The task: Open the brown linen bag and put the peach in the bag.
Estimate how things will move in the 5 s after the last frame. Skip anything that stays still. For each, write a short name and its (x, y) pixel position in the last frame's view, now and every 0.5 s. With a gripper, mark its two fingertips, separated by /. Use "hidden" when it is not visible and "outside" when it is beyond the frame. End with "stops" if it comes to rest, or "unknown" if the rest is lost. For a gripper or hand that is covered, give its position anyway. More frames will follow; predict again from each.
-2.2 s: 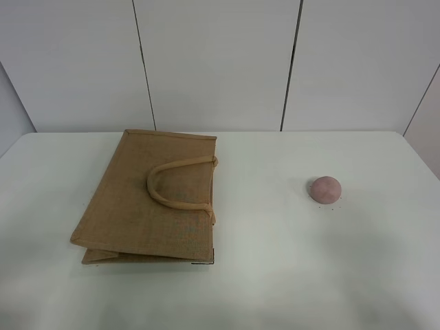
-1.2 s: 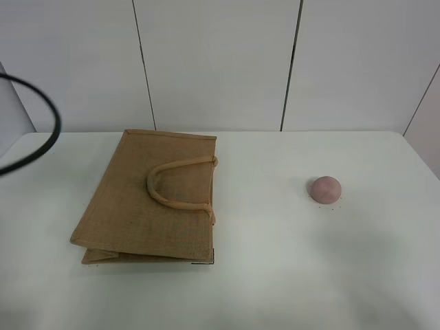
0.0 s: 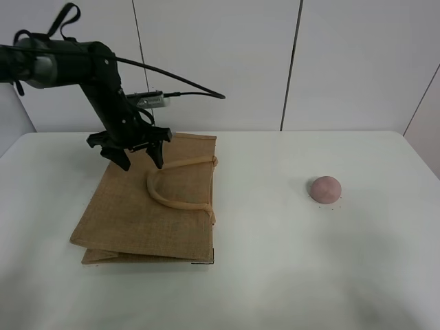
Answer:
brown linen bag: (154, 198) (154, 199) (156, 200) (157, 197) (158, 182) (163, 161) (173, 153) stops
pink peach: (325, 190) (325, 190) (325, 190) (325, 190) (325, 190) (325, 190) (325, 190) (325, 190) (325, 190) (326, 190) (328, 180)
left gripper: (127, 171)/(160, 168) (138, 190)/(169, 188) (145, 195)/(164, 194) (150, 166)/(154, 166) (139, 90)/(144, 90) (125, 36)/(130, 36) (120, 23)/(124, 23) stops
right gripper: outside outside outside outside outside outside outside (349, 177)/(402, 176) (314, 185)/(356, 182) (308, 195)/(341, 192) (321, 178)/(330, 176)

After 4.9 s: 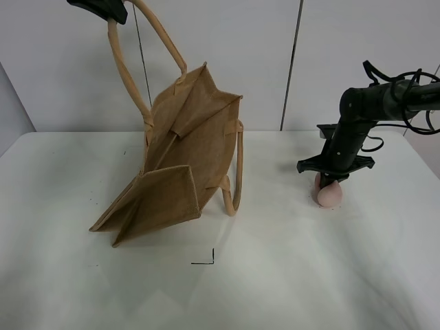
pink peach: (328, 190) (331, 130) (252, 91) (190, 143) (185, 152) (170, 164) stops
right gripper: (321, 188)/(330, 185) (320, 130)/(329, 127) (242, 93)/(250, 89) (180, 140)/(188, 137) (172, 153)/(186, 149) (171, 144)/(209, 131) (229, 127)/(271, 116) (318, 111)/(361, 109) (338, 114)/(384, 115) (369, 154)/(426, 154) outside

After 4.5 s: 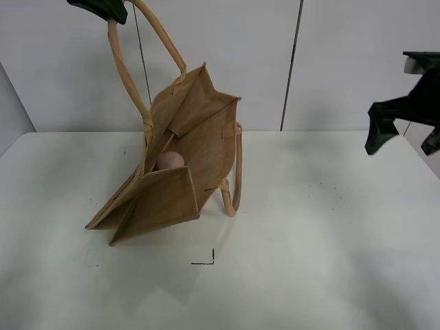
brown linen bag: (173, 153) (173, 153) (173, 153) (173, 154) (173, 154) (174, 154) (177, 165) (181, 176) (202, 189) (216, 202) (219, 205)
left gripper: (120, 23)/(124, 23) (120, 23)/(124, 23) (120, 23)/(124, 23) (120, 24)/(125, 24) (120, 25)/(125, 26) (120, 27)/(125, 27) (144, 64)/(150, 65) (170, 104)/(175, 104) (197, 130)/(202, 130) (195, 146)/(219, 146) (151, 144)/(180, 143)

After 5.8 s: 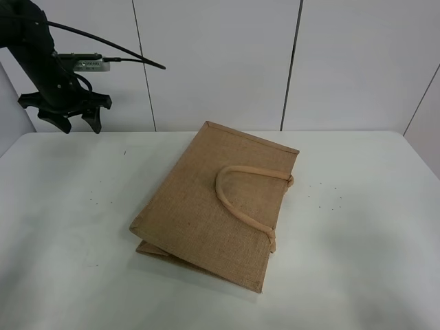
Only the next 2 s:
left gripper: (68, 133)/(98, 133) (47, 124)/(82, 124) (14, 175)/(46, 175) outside outside

